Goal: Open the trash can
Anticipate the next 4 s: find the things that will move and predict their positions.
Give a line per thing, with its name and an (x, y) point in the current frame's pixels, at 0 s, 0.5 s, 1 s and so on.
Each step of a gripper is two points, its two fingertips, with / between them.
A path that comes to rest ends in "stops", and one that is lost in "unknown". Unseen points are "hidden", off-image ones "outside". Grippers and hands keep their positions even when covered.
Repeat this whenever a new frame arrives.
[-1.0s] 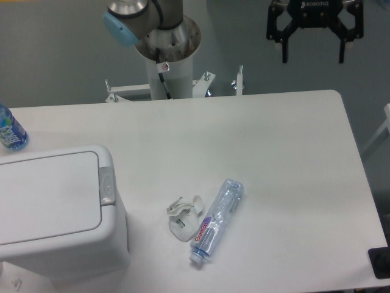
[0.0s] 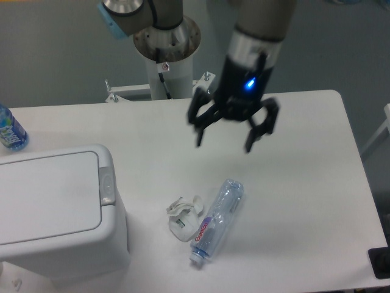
white trash can lid: (48, 198) (48, 198) (48, 198) (48, 198) (48, 198) (48, 198) (43, 195) (3, 177) hidden
gripper: (246, 149)/(201, 145) (197, 189)/(152, 187) (173, 195)/(128, 191) (164, 195)/(119, 190) (157, 194)/(112, 190) (157, 196)/(112, 191) (157, 197)/(113, 192) (158, 198)/(113, 193) (210, 189)/(160, 190)

